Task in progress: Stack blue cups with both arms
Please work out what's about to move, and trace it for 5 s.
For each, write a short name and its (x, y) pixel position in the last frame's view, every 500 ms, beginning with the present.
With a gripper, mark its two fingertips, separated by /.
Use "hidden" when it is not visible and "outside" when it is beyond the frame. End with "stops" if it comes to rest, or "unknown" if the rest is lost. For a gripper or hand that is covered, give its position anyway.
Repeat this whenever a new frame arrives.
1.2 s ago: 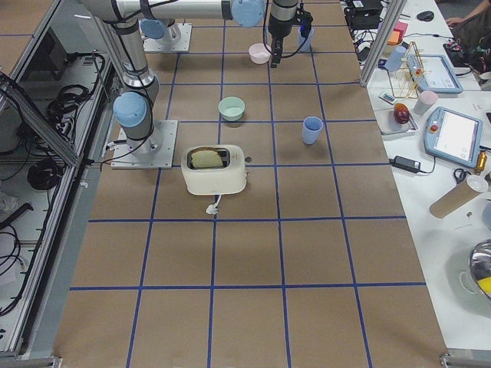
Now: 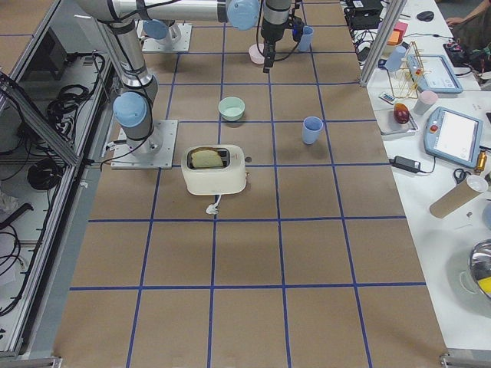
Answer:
blue cup: (311, 130) (311, 130) (311, 130) (311, 130) (311, 130) (311, 130) (311, 130) (311, 131) (310, 126) (305, 90) (299, 75)
blue cup: (305, 39) hidden hidden hidden hidden (289, 69) (289, 74) stops
right gripper: (265, 73)/(268, 68) (270, 80)/(272, 75) (274, 86)/(276, 81) (288, 104)/(290, 98) (303, 123)/(304, 115) (317, 140)/(317, 132) (314, 146)/(315, 138) (314, 141)/(315, 136) (313, 131)/(313, 127) (306, 92)/(307, 89) (299, 76)/(301, 73)
left gripper: outside outside (305, 35)/(305, 32) (300, 44)/(300, 41) (295, 53)/(295, 50) (290, 61)/(291, 58) (284, 55)/(285, 49) (266, 32)/(268, 28) (252, 14)/(254, 10) outside outside

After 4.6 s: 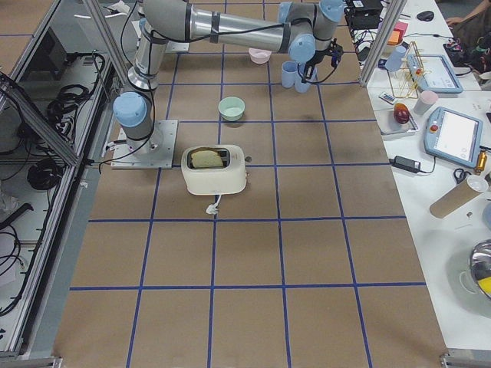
blue cup: (303, 80) (297, 74) (291, 68) (286, 62) (289, 66) stops
right gripper: (304, 81)/(305, 78) (297, 74)/(299, 71) (291, 66)/(292, 63) (285, 59)/(286, 56) (287, 59)/(289, 56) (289, 62)/(291, 58) (292, 67)/(293, 62) (294, 72)/(296, 66) (286, 76)/(288, 70) (277, 78)/(279, 72) (272, 76)/(274, 71)

